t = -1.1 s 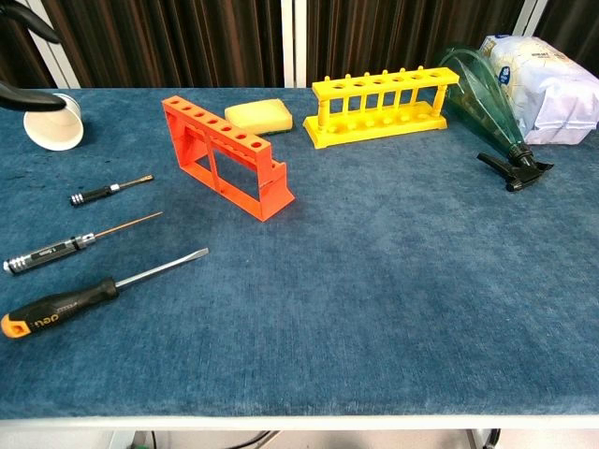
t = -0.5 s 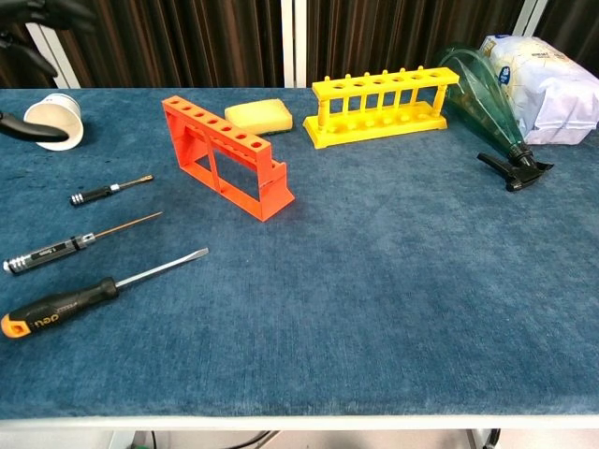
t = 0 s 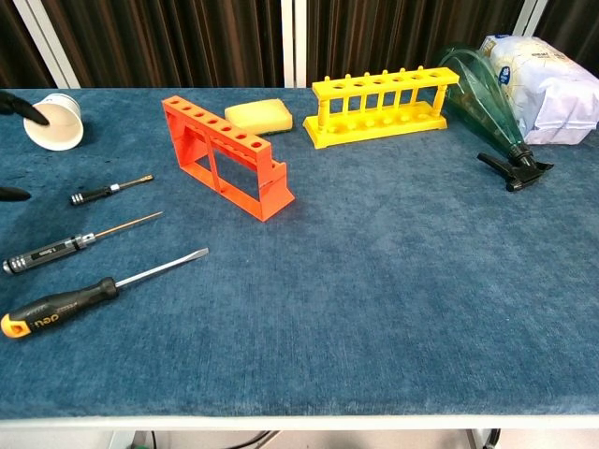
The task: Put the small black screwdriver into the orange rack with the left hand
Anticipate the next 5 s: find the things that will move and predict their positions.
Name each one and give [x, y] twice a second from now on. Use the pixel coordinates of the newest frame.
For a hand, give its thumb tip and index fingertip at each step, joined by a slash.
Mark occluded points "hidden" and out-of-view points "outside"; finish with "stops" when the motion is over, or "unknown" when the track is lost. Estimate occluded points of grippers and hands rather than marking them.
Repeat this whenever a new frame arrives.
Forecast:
small black screwdriver: [109, 190] [109, 190] [109, 190] [109, 189] [109, 188] [110, 189] [104, 174] [92, 150] [85, 88] [130, 44] [170, 58]
left robot hand: [29, 195]/[48, 123] [79, 198]/[79, 156] [85, 201]/[86, 172] [84, 202]/[84, 183] [81, 201]/[81, 188] [80, 198]/[81, 186] [71, 177]/[74, 165] [55, 146]/[59, 133] [47, 67]/[53, 53] [98, 12]/[107, 2] [149, 28]/[158, 12]

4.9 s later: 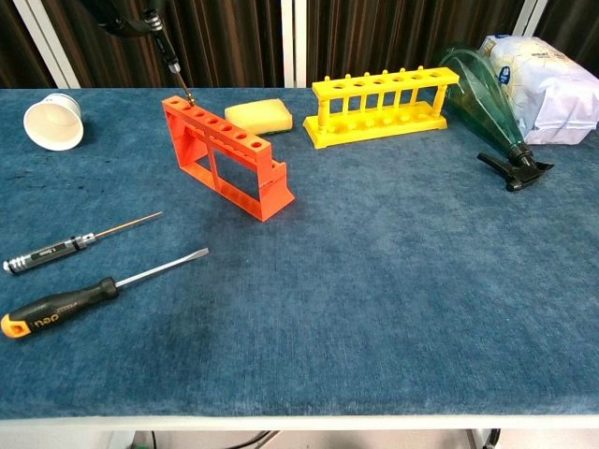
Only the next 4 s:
small black screwdriver: [169, 57] [174, 63] [176, 69] [181, 79] [191, 95] [197, 108] [197, 112] stops
left robot hand: [148, 27]/[156, 10] [153, 33]/[164, 17] [156, 42]/[166, 26] [163, 53]/[172, 37] [175, 70]/[185, 55] [183, 84]/[195, 71] [183, 88]/[195, 75] [176, 71]/[191, 36] [161, 51]/[180, 2]

